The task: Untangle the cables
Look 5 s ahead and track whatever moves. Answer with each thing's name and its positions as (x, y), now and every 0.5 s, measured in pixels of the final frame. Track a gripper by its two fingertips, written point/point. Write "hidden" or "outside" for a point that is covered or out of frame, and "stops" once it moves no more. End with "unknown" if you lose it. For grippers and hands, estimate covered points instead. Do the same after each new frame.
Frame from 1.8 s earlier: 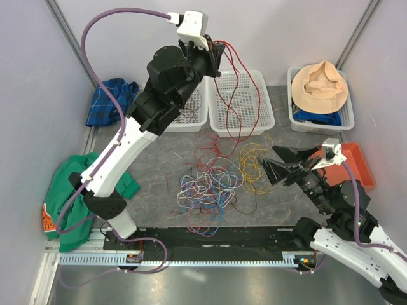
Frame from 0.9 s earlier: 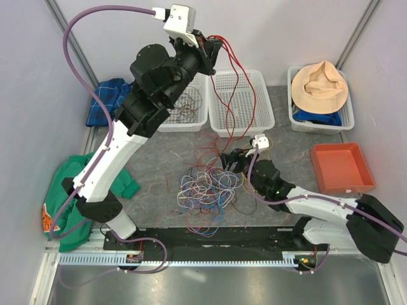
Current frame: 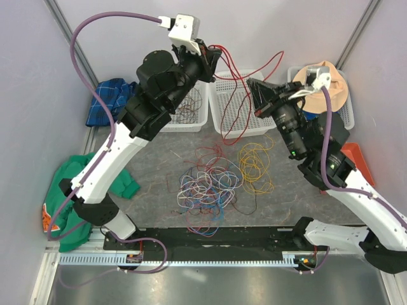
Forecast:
thick red cable: (240, 90) (237, 79) (239, 89) (240, 102) (241, 111) stops
thin red cable: (209, 157) (209, 157) (209, 157) (209, 157) (209, 157) (209, 157) (211, 155) (218, 148) (227, 147) (233, 158) (229, 160)
thin pale pink wire: (212, 146) (212, 146) (212, 146) (212, 146) (212, 146) (212, 146) (215, 144) (221, 137) (231, 136) (238, 147) (235, 150)
robot's left gripper: (220, 50)/(220, 50) (228, 43)/(228, 43) (229, 57)/(229, 57) (222, 74)/(240, 73) (208, 93)/(228, 92) (191, 140)/(211, 138) (178, 173)/(197, 169) (173, 183)/(190, 177) (168, 168)/(186, 165) (176, 149)/(191, 153) (207, 154)/(220, 164)
robot's right gripper: (251, 79)/(251, 79) (246, 46)/(246, 46) (250, 63)/(250, 63) (248, 77)/(266, 83) (248, 88)/(266, 94) (215, 128)/(232, 128) (218, 154)/(234, 152) (222, 151)/(222, 151) (243, 121)/(243, 121) (242, 137)/(242, 137) (239, 144)/(239, 144)

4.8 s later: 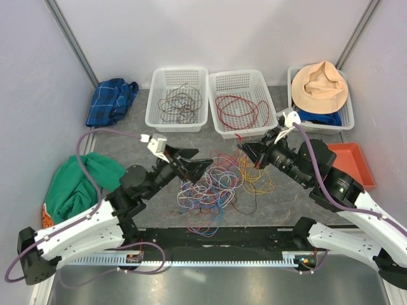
thin red cable: (228, 160) (231, 161) (228, 161) (211, 161) (187, 162) (167, 163) (164, 181) stops
thin pale pink wire: (234, 150) (236, 151) (236, 150) (231, 147) (225, 146) (246, 131) (278, 91) (260, 97) (238, 106) (230, 112) (217, 122)
robot's left gripper: (199, 150)/(212, 159) (218, 158)/(230, 169) (225, 162)/(225, 162) (186, 161)/(186, 161) (178, 169)/(178, 169) (169, 158)/(169, 158) (160, 163)/(176, 156) (187, 143)/(199, 153) (223, 142)/(236, 158) (240, 138)/(240, 138) (221, 110)/(221, 110)
robot's right gripper: (240, 143)/(240, 143) (240, 145)/(240, 145) (244, 145)/(244, 145) (250, 144)/(250, 144) (263, 132)/(263, 132) (298, 99)/(298, 99) (298, 68)/(298, 68) (272, 79)/(272, 79) (242, 96)/(242, 96) (239, 105)/(239, 105) (253, 127)/(273, 120)

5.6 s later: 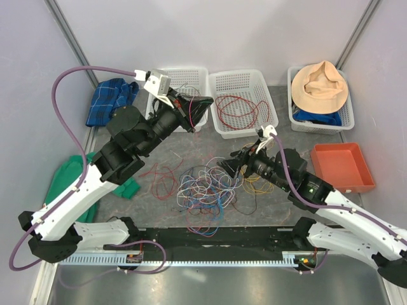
thin pale pink wire: (200, 133) (216, 132) (231, 131) (241, 131) (211, 139) (189, 120) (200, 108) (196, 109) (192, 109) (192, 112) (196, 122)
robot's left gripper: (212, 98)/(212, 98) (212, 98)/(212, 98) (183, 114)/(183, 114) (173, 146)/(173, 146) (175, 114)/(175, 114) (194, 69)/(194, 69) (214, 62)/(214, 62) (215, 61)/(215, 61) (209, 67)/(209, 67) (210, 68)/(210, 68) (211, 72)/(211, 72)
robot's right gripper: (219, 161)/(231, 154) (207, 165)/(214, 160) (252, 123)/(252, 123) (311, 95)/(311, 95) (271, 118)/(278, 117) (244, 131)/(262, 123) (211, 150)/(224, 138) (202, 147)/(211, 139) (202, 142)/(211, 135) (201, 144)/(213, 134) (199, 143)/(199, 143)

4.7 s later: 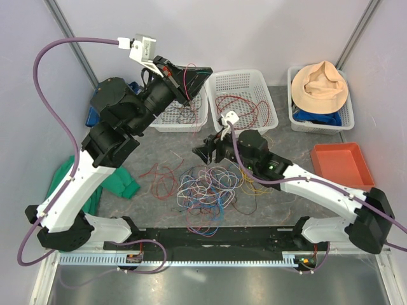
thin pale pink wire: (193, 113) (198, 127) (223, 118) (240, 84) (247, 71) (258, 56) (270, 44) (281, 41) (300, 44) (281, 41) (260, 44)
robot's left gripper: (211, 69)/(211, 69) (197, 91)/(201, 92) (166, 138)/(187, 134) (161, 166)/(180, 159) (166, 174)/(182, 169) (172, 192)/(186, 186) (174, 196)/(189, 190) (176, 198)/(190, 192) (177, 200)/(191, 194) (178, 201)/(193, 195) (180, 199)/(195, 193)
robot's right gripper: (194, 148)/(204, 141) (208, 126)/(208, 126) (237, 56)/(237, 56) (241, 54)/(241, 54) (253, 37)/(253, 37) (265, 1)/(265, 1) outside outside outside outside outside

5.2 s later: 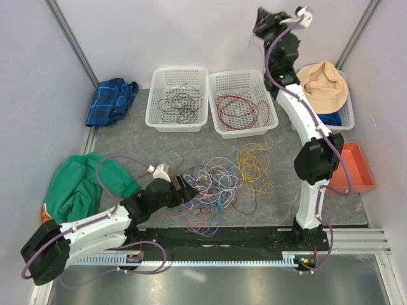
thin red cable: (163, 180) (163, 180) (163, 180) (163, 180) (163, 180) (164, 179) (165, 177) (179, 146) (210, 118) (226, 116) (226, 119)
thin pale pink wire: (258, 48) (250, 77) (244, 98) (240, 112) stops
robot's left gripper: (182, 197)/(197, 191) (184, 197)/(198, 192) (177, 183)/(192, 179) (171, 174)/(189, 171) (148, 182)/(163, 167) (143, 179)/(152, 164) (161, 165)/(161, 165) (177, 117)/(177, 117) (202, 89)/(202, 89) (215, 85)/(215, 85) (215, 86)/(215, 86)
robot's right gripper: (262, 9)/(262, 9) (235, 62)/(247, 67) (233, 75)/(252, 80) (223, 138)/(239, 139) (218, 168)/(233, 166) (221, 166)/(236, 162) (224, 167)/(239, 163) (233, 159)/(248, 155) (229, 159)/(244, 151) (217, 152)/(234, 146) (215, 143)/(233, 138)

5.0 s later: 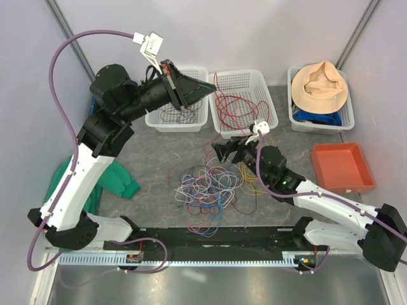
thin red cable: (226, 119) (227, 115) (229, 112) (234, 103) (248, 93) (247, 96) (241, 102) (235, 108) stops
tangle of white, blue, pink and dark cables: (209, 193) (209, 193) (209, 193) (209, 193) (209, 193) (209, 193) (209, 193) (209, 193) (209, 193) (210, 193) (209, 184)
robot's left gripper: (215, 86)/(215, 86) (216, 83)/(216, 83) (218, 88)/(218, 88) (181, 131)/(200, 131) (173, 168)/(189, 163) (169, 186)/(184, 180) (168, 190)/(183, 184) (168, 190)/(183, 183) (171, 184)/(187, 178) (195, 183)/(197, 183) (200, 143)/(200, 143)
robot's right gripper: (214, 143)/(232, 137) (220, 153)/(235, 145) (213, 143)/(213, 143) (245, 69)/(245, 69) (246, 38)/(246, 38) (248, 44)/(248, 44) (244, 61)/(244, 61) (230, 94)/(249, 96) (224, 147)/(241, 145) (231, 164)/(247, 161) (230, 164)/(245, 161)

